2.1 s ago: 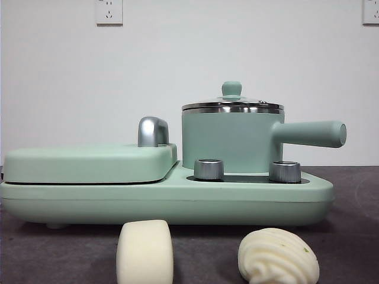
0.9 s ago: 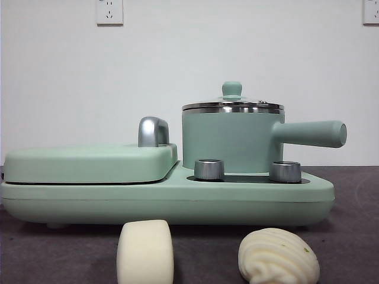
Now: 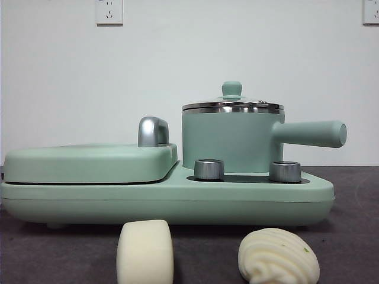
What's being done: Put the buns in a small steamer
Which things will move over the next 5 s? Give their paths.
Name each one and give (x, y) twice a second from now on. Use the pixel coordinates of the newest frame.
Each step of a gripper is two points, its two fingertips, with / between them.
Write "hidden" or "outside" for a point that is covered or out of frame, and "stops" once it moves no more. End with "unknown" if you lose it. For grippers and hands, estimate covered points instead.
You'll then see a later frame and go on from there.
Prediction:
glass lid with green knob: (233, 99) (233, 99) (233, 99) (233, 99) (233, 99) (233, 99) (233, 99) (233, 99) (232, 95) (213, 75) (165, 77)
left gripper: outside (48, 14)/(68, 0) (69, 34)/(96, 0) (117, 48)/(152, 5) (164, 61)/(203, 21) (194, 75)/(234, 48) (212, 91)/(248, 76) (223, 95)/(245, 91) (222, 87)/(242, 85) (203, 64)/(223, 62) (157, 66)/(176, 65)

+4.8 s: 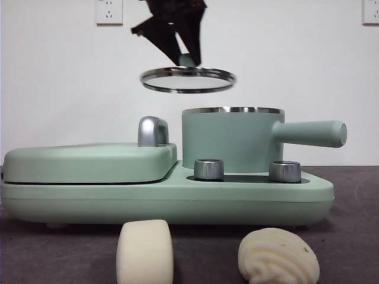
glass lid with green knob: (188, 77) (126, 76) (100, 77) (88, 78) (88, 78) (88, 78) (89, 77) (89, 77) (90, 77) (97, 76) (95, 76)
smooth rectangular white bun: (145, 255) (145, 255) (145, 255) (142, 239) (165, 156) (217, 80) hidden hidden hidden hidden hidden
left gripper: (179, 66)/(198, 64) (120, 66)/(137, 66) (95, 68)/(112, 68) (83, 69)/(99, 69) (83, 69)/(99, 69) (83, 68)/(100, 68) (83, 68)/(100, 68) (83, 67)/(101, 67) (84, 67)/(102, 67) (91, 67)/(108, 67) (89, 67)/(107, 66)
right gripper: outside (198, 0)/(247, 64) (142, 144)/(218, 170) (105, 237)/(182, 231) (144, 161)/(185, 153) (205, 89)/(230, 87) (206, 117)/(229, 115) (198, 123)/(232, 125) (199, 33)/(238, 50) (331, 29)/(378, 33) (258, 218)/(331, 213)

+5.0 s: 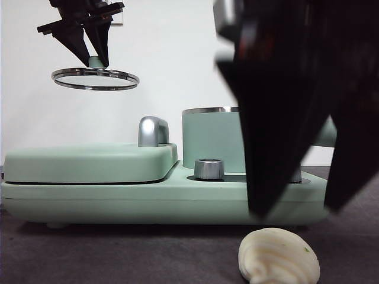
glass lid with green knob: (95, 76) (95, 76) (97, 76) (102, 76) (105, 75) (107, 75) (116, 74) (154, 70) (199, 60) (231, 69) (231, 86)
swirled round white bun: (278, 259) (279, 255) (259, 81) (244, 87) hidden hidden hidden hidden hidden hidden hidden
left gripper: (89, 67)/(107, 66) (89, 67)/(107, 66) (91, 67)/(109, 66) (96, 66)/(114, 66) (99, 66)/(116, 65) (100, 65)/(118, 65) (109, 64)/(127, 64) (145, 58)/(164, 57) (187, 46)/(209, 45) (219, 57)/(242, 55) (220, 76)/(241, 73)
right gripper: (258, 216)/(332, 211) (253, 273)/(304, 252) (239, 83)/(281, 79) (230, 85)/(260, 85) (235, 124)/(261, 124) (233, 84)/(267, 88) outside outside outside outside outside

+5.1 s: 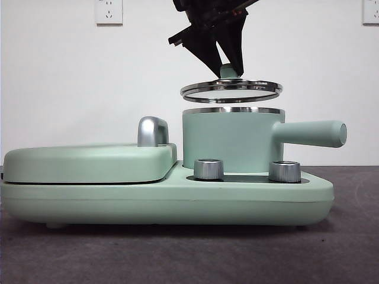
glass lid with green knob: (231, 88) (233, 98) stops
left gripper: (220, 78)/(241, 75) (224, 94)/(244, 92) (217, 98)/(255, 89) outside outside outside outside outside outside outside outside

